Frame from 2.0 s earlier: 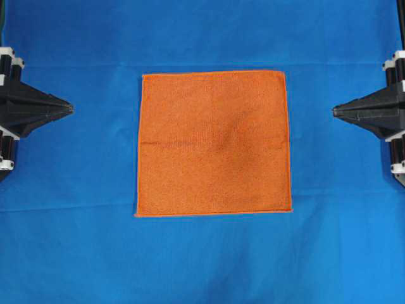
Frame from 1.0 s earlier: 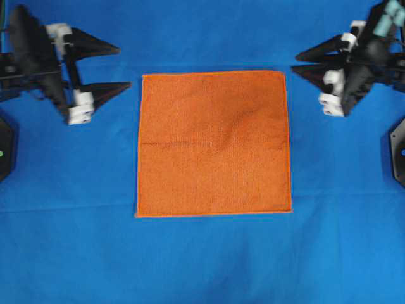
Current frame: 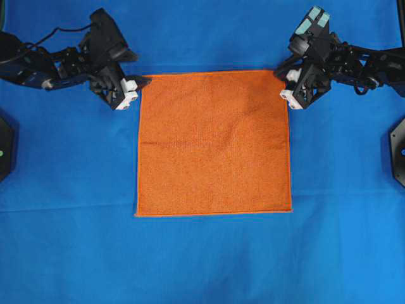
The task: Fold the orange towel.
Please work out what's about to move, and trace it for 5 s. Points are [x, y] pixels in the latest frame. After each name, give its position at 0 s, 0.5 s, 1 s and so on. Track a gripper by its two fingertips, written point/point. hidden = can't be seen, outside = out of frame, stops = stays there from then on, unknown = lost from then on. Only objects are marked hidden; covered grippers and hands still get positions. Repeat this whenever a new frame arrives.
orange towel: [214, 143] [214, 147] [214, 151] [214, 158] [214, 174] [213, 176] [213, 176] [213, 176] [213, 177] [212, 177] [212, 158]
robot's left gripper: [138, 56]/[152, 81] [150, 78]/[151, 80] [149, 71]/[150, 73] [144, 133]/[145, 136] [136, 187]/[136, 190] [140, 193]/[140, 196] [141, 172]/[139, 209] [144, 131]/[147, 165] [144, 139]/[147, 156] [142, 147]/[143, 151] [142, 142]/[143, 146]
robot's right gripper: [271, 80]/[283, 62] [274, 78]/[280, 69] [278, 73]/[284, 64] [281, 123]/[284, 113] [284, 179]/[285, 168] [279, 193]/[280, 182] [279, 204]/[282, 169] [279, 162]/[288, 129] [274, 164]/[283, 136] [277, 157]/[280, 146] [279, 144]/[282, 133]

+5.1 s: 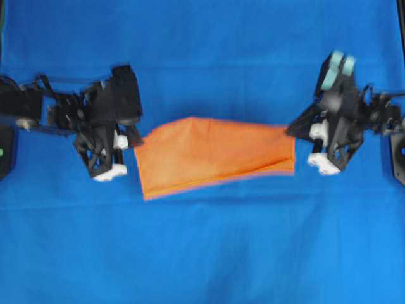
orange towel: [212, 153] [212, 141] [217, 133] [223, 126] [229, 120] [262, 122] [273, 129] [245, 139] [237, 139] [232, 138] [225, 139]
robot's left gripper: [143, 141]/[143, 145] [141, 138]/[142, 142] [170, 159]/[169, 163] [221, 188]/[220, 192] [243, 196]/[242, 200] [282, 205]/[281, 210] [302, 208]/[301, 212] [235, 210]/[234, 214] [223, 211]/[223, 215] [221, 199]/[217, 226] [200, 160]/[196, 190]
robot's right gripper: [283, 139]/[287, 128] [293, 130]/[295, 117] [279, 93]/[284, 81] [241, 42]/[247, 31] [228, 34]/[235, 23] [259, 41]/[266, 30] [271, 50]/[278, 39] [222, 63]/[227, 52] [217, 65]/[222, 54] [211, 84]/[223, 51] [226, 97]/[237, 60]

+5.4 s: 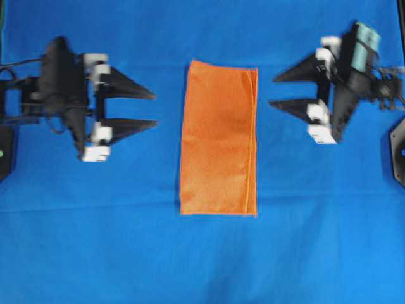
orange towel: [219, 139] [219, 139] [219, 139] [219, 139] [219, 139] [219, 139] [219, 141] [219, 152] [219, 169] [219, 176] [219, 176]
robot's left gripper: [156, 98]/[158, 127] [138, 93]/[140, 121] [166, 58]/[175, 95] [188, 48]/[202, 81] [192, 58]/[200, 74] [195, 68]/[196, 71] [193, 64]/[195, 67] [189, 103]/[189, 106] [184, 170]/[183, 174] [185, 191]/[185, 194] [186, 187]/[183, 202]
robot's right gripper: [266, 112]/[273, 73] [279, 122]/[283, 83] [263, 82]/[277, 48] [244, 82]/[261, 53] [246, 81]/[255, 65] [247, 79]/[252, 70] [246, 73]/[251, 63] [251, 118]/[254, 106] [260, 176]/[260, 164] [259, 195]/[260, 183] [257, 197]/[258, 183]

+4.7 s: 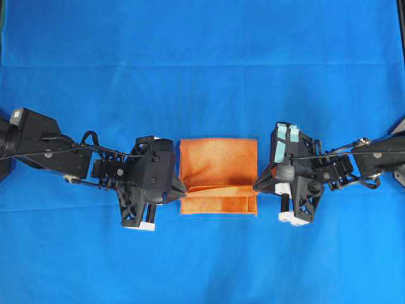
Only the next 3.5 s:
robot's left gripper: [185, 192]/[185, 195] [185, 180]/[180, 209] [163, 168]/[156, 202] [104, 131]/[97, 168] [59, 95]/[58, 132] [53, 102]/[51, 137] stops
robot's right gripper: [258, 195]/[259, 183] [250, 211]/[252, 175] [259, 201]/[259, 161] [312, 169]/[310, 122] [350, 135]/[354, 91] [344, 134]/[349, 94] stops

